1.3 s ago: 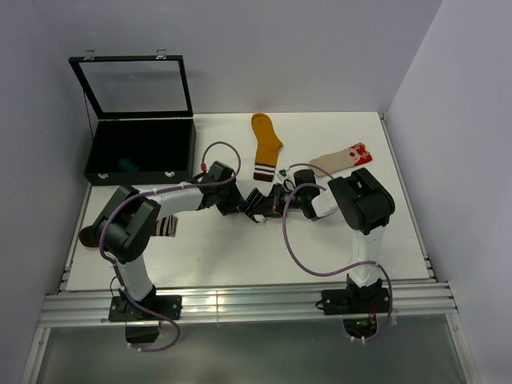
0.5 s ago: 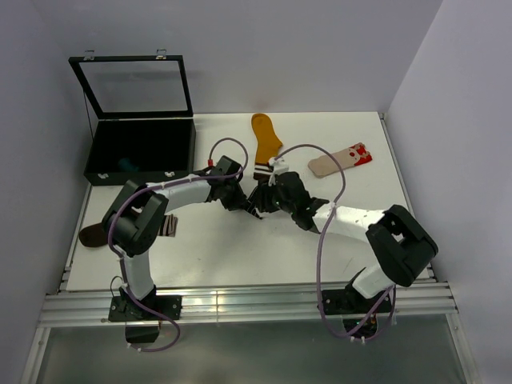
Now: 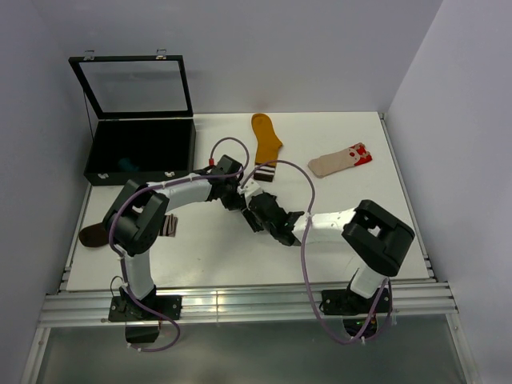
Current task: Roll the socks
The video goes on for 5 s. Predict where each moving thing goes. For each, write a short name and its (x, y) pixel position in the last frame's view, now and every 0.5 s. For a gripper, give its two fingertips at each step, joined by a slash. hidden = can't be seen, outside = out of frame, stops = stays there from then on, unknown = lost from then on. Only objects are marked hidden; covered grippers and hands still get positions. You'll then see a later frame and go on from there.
robot's left gripper: (243, 207)/(248, 204) (243, 206)/(248, 203) (227, 205)/(237, 199) (219, 212)/(232, 204) (223, 213)/(236, 205) (224, 212)/(236, 203) (227, 212)/(237, 205) (236, 206)/(241, 203) stops
robot's right gripper: (250, 216)/(260, 209) (254, 210)/(258, 207) (251, 211)/(251, 211) (244, 215)/(244, 215) (241, 215)/(241, 215) (241, 214)/(241, 214) (242, 214)/(242, 214) (246, 207)/(251, 209) (245, 204)/(255, 199) (240, 214)/(248, 207) (243, 215)/(251, 210)

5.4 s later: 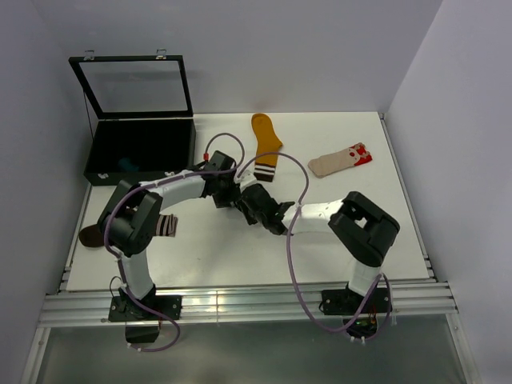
black sock with thin white stripes: (244, 207) (247, 209) (249, 211) (252, 212) (254, 212) (251, 210) hidden (250, 210) stops
robot's left gripper: (232, 205)/(243, 200) (220, 196)/(234, 188) (231, 209)/(245, 201) (240, 208)/(248, 203) (245, 207)/(249, 204) (243, 207)/(248, 204) (243, 206)/(248, 204) (238, 205)/(251, 199) (229, 197)/(243, 189) (236, 209)/(250, 202) (238, 211)/(251, 204)
robot's right gripper: (248, 210)/(248, 210) (249, 212)/(249, 212) (251, 214)/(251, 214) (252, 213)/(252, 213) (257, 209)/(264, 209) (250, 216)/(260, 210) (250, 219)/(258, 213) stops

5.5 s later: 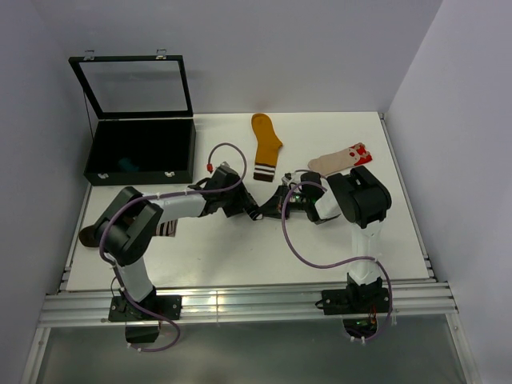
black sock with thin white stripes: (252, 208) (253, 208) (255, 207) (254, 205) (251, 204) (249, 203) (226, 193) (183, 166) (160, 156) (156, 163) (152, 165)
robot's left gripper: (243, 210)/(255, 203) (249, 207)/(258, 201) (252, 204)/(258, 201) (249, 201)/(256, 199) (243, 200)/(251, 199) (243, 200)/(250, 199) (224, 198)/(231, 197) (178, 154)/(185, 153) (146, 149)/(152, 146) (155, 164)/(161, 160) (149, 168)/(154, 165)
robot's right gripper: (257, 211)/(257, 211) (257, 210)/(257, 211) (259, 207)/(262, 211) (281, 195)/(288, 198) (291, 198)/(299, 200) (294, 199)/(302, 202) (298, 196)/(307, 197) (305, 190)/(315, 191) (307, 191)/(319, 192) stops

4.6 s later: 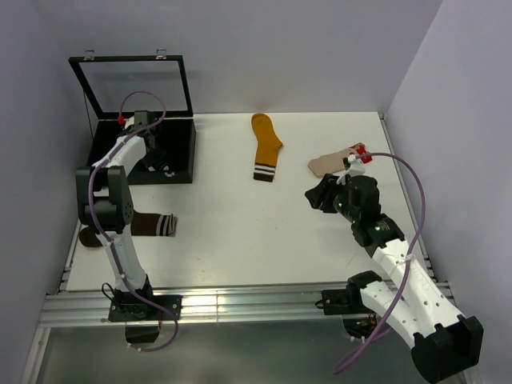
robot's left gripper: (153, 165)/(159, 161) (149, 169)/(154, 165) (151, 170)/(156, 166) (149, 170)/(158, 164) (145, 170)/(160, 159) (140, 154)/(148, 148) (146, 161)/(152, 157) (146, 162)/(151, 158) (145, 165)/(153, 158) (136, 158)/(151, 145) (108, 161)/(130, 142)
robot's right gripper: (307, 193)/(318, 194) (307, 193)/(318, 194) (306, 193)/(318, 194) (306, 193)/(318, 194) (307, 193)/(318, 194) (307, 192)/(319, 193) (307, 192)/(319, 193) (307, 193)/(319, 194) (307, 197)/(318, 198) (307, 180)/(324, 183) (310, 156)/(330, 164)

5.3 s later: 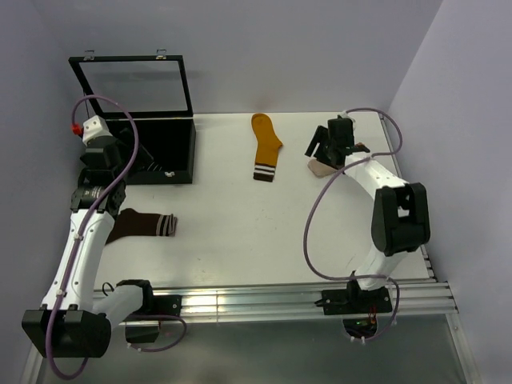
beige sock with red cuff: (340, 160) (334, 162) (324, 169) (308, 181) (292, 193) (269, 197) (255, 195) (256, 196) (257, 199) stops
robot's left gripper: (118, 166)/(143, 150) (118, 165)/(143, 150) (119, 165)/(144, 151) (120, 164)/(145, 150) (122, 167)/(147, 153) (122, 167)/(147, 153) (123, 167)/(148, 154) (138, 166)/(162, 155) (189, 172)/(212, 171) (243, 191)/(269, 199) (277, 207)/(291, 217)
robot's right gripper: (309, 152)/(327, 160) (299, 166)/(315, 174) (277, 191)/(294, 198) (266, 188)/(282, 191) (278, 206)/(283, 205) (247, 209)/(252, 208) (243, 178)/(253, 176) (279, 196)/(289, 197) (275, 202)/(291, 203) (308, 196)/(329, 202) (326, 202)/(346, 211)

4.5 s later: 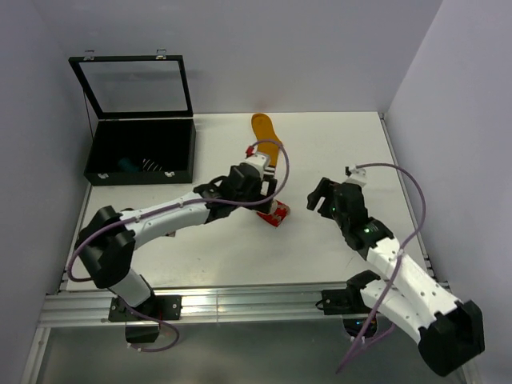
beige sock with red cuff: (258, 202) (256, 202) (255, 202) (256, 202) (257, 201) (255, 199) (249, 200) (244, 201) (241, 202) (239, 202) (235, 203)
robot's left gripper: (246, 192)/(271, 200) (278, 207)/(291, 217) (278, 208)/(289, 217) (274, 215)/(283, 223) (280, 218)/(280, 218) (274, 214)/(274, 214) (269, 215)/(269, 215) (265, 214)/(265, 214) (264, 214)/(264, 214) (264, 213)/(264, 213) (259, 211)/(260, 211)
robot's right gripper: (310, 196)/(331, 202) (326, 202)/(346, 212) (327, 203)/(348, 213) (329, 204)/(350, 215) (330, 204)/(350, 215) (320, 205)/(339, 213) (297, 202)/(311, 210) (273, 197)/(284, 203) (267, 200)/(273, 203) (265, 200)/(269, 202) (262, 198)/(265, 200)

